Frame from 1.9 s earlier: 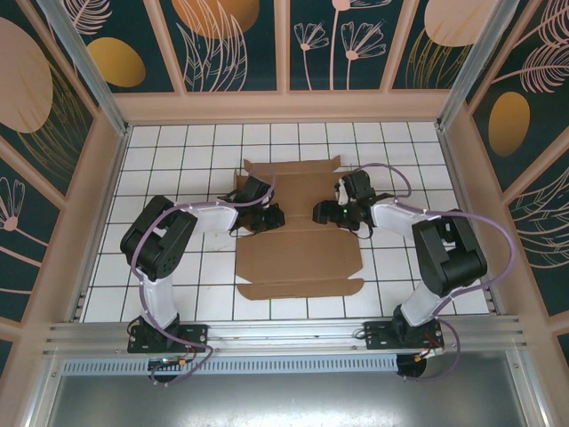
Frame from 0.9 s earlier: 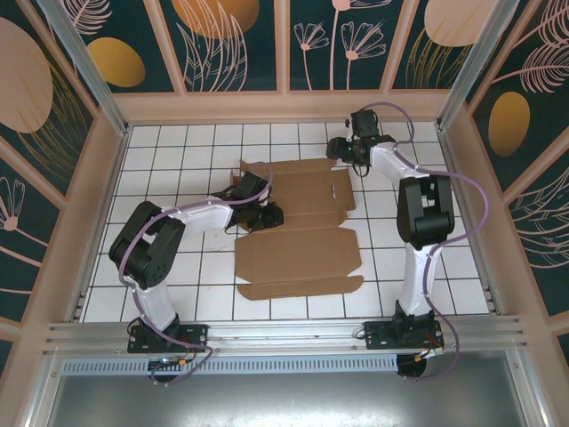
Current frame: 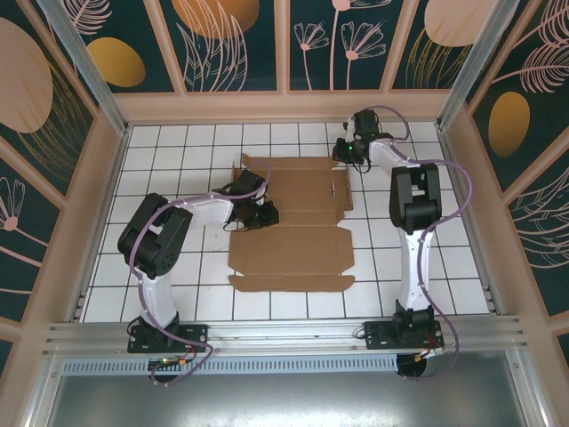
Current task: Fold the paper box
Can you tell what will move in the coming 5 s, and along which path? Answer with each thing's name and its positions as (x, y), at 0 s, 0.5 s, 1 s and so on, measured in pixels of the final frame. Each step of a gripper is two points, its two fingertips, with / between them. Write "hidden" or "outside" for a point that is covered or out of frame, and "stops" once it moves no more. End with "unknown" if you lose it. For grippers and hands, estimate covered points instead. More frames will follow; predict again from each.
brown cardboard box: (292, 224) (291, 223) (290, 221) (289, 222) (282, 221) (257, 210) (261, 207) (268, 205) (276, 202) stops
robot's left gripper: (273, 221)/(276, 221) (278, 167)/(294, 157) (285, 163)/(300, 143) (278, 161)/(290, 142) (282, 155)/(286, 149) (282, 150)/(282, 150) (284, 158)/(284, 158) (284, 149)/(284, 149) (276, 153)/(276, 153) (273, 160)/(273, 160) (269, 162)/(269, 162)
robot's right gripper: (335, 156)/(335, 156) (345, 154)/(345, 154) (347, 154)/(347, 154) (343, 153)/(344, 153) (343, 155)/(343, 155) (341, 149)/(360, 145) (290, 171)/(293, 170) (272, 235)/(272, 235) (290, 225)/(290, 225) (309, 219)/(309, 218) (317, 185)/(321, 183)

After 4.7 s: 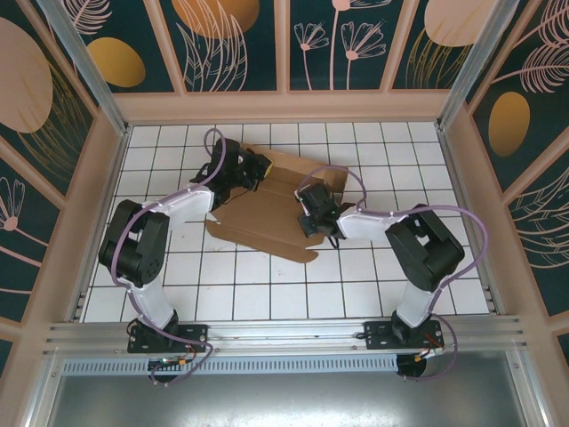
robot's right gripper: (310, 218)/(310, 218) (356, 161)/(359, 161) (365, 179)/(371, 177) (347, 182)/(352, 178) (340, 181)/(343, 177) (328, 185)/(332, 179) (323, 182)/(331, 173) (319, 177)/(329, 167) (316, 177)/(329, 166) (322, 166)/(327, 163) (320, 160)/(326, 158)

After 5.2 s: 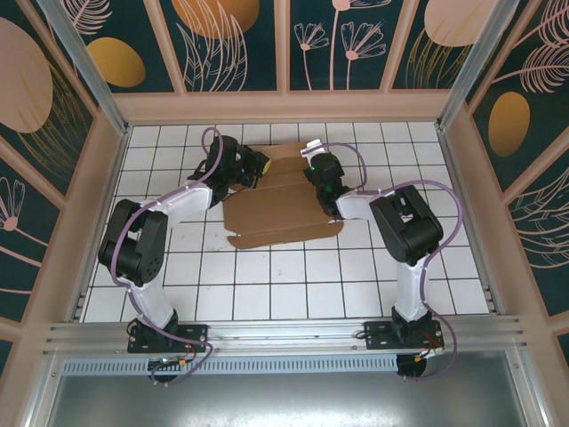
brown cardboard box: (279, 195) (279, 195) (279, 195) (279, 195) (279, 195) (279, 196) (274, 213) (269, 230) stops
robot's left gripper: (269, 161)/(269, 161) (269, 162)/(269, 162) (269, 162)/(269, 162) (269, 163)/(269, 162) (269, 162)/(269, 162) (269, 162)/(269, 162) (266, 170)/(266, 170) (257, 193)/(257, 193) stops
robot's right gripper: (320, 157)/(325, 155) (314, 170)/(329, 165) (326, 165)/(347, 161) (318, 171)/(336, 163) (316, 158)/(332, 150) (319, 155)/(321, 154) (318, 166)/(320, 165) (309, 189)/(314, 186) (303, 198)/(319, 190) (306, 201)/(317, 196) (311, 197)/(319, 194)

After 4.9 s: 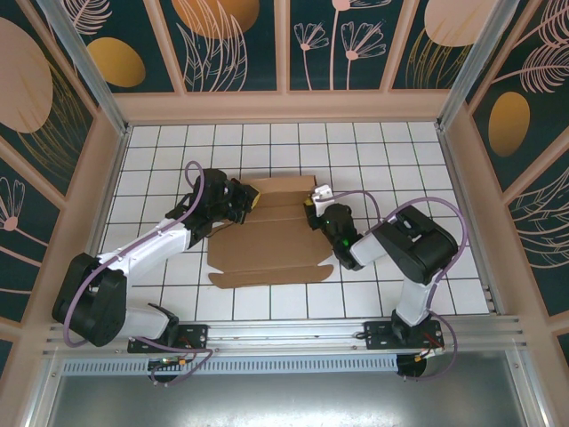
robot's left gripper: (258, 194)/(258, 194) (259, 194)/(259, 194) (258, 194)/(259, 194) (259, 195)/(259, 195) (259, 194)/(259, 194) (260, 194)/(261, 191) (258, 201)/(265, 185) (248, 190)/(260, 178) (221, 173)/(238, 167) (220, 182)/(239, 176) (222, 186)/(239, 181)
robot's right gripper: (310, 199)/(318, 196) (310, 194)/(315, 192) (309, 187)/(311, 187) (305, 204)/(327, 195) (319, 164)/(335, 159) (310, 169)/(323, 170) (311, 174)/(321, 175) stops

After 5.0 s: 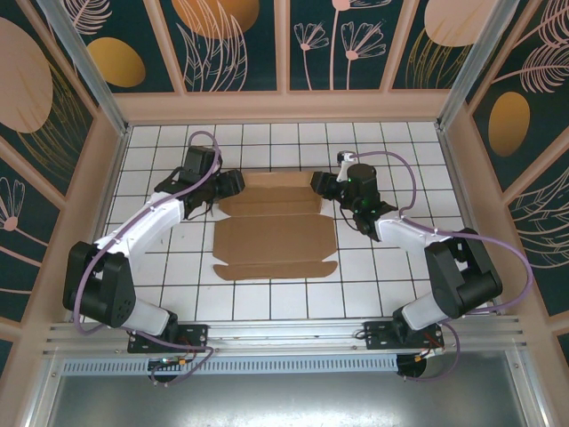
brown cardboard box: (274, 225) (286, 224) (296, 224) (297, 228) stops
robot's left gripper: (223, 186)/(239, 181) (246, 188)/(258, 181) (261, 189)/(276, 182) (231, 185)/(248, 182) (191, 209)/(210, 206) (208, 204)/(225, 207) (225, 203)/(238, 209) (238, 206)/(245, 213) (224, 202)/(233, 209) (212, 203)/(219, 206) (225, 202)/(233, 208)
robot's right gripper: (314, 175)/(323, 176) (327, 174)/(337, 175) (339, 174)/(350, 176) stops

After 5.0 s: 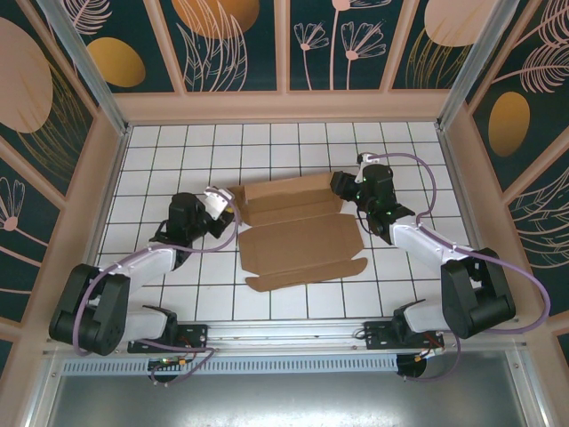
brown cardboard box: (296, 230) (292, 225) (292, 225) (290, 223) (288, 222) (287, 221) (289, 222) (285, 222) (281, 220) stops
robot's left gripper: (225, 202)/(233, 208) (242, 194)/(246, 200) (238, 197)/(241, 201) (208, 177)/(218, 184) (220, 177)/(229, 188) (226, 174)/(233, 186) (235, 184)/(240, 195) (232, 186)/(241, 197) (233, 179)/(237, 182) (232, 179)/(234, 179) (230, 193)/(237, 194)
robot's right gripper: (336, 176)/(348, 178) (334, 176)/(346, 178) (334, 176)/(346, 178) (333, 176)/(346, 178) (332, 175)/(345, 177) (331, 173)/(344, 175) (330, 172)/(343, 174) (327, 173)/(340, 175) (326, 174)/(339, 175) stops

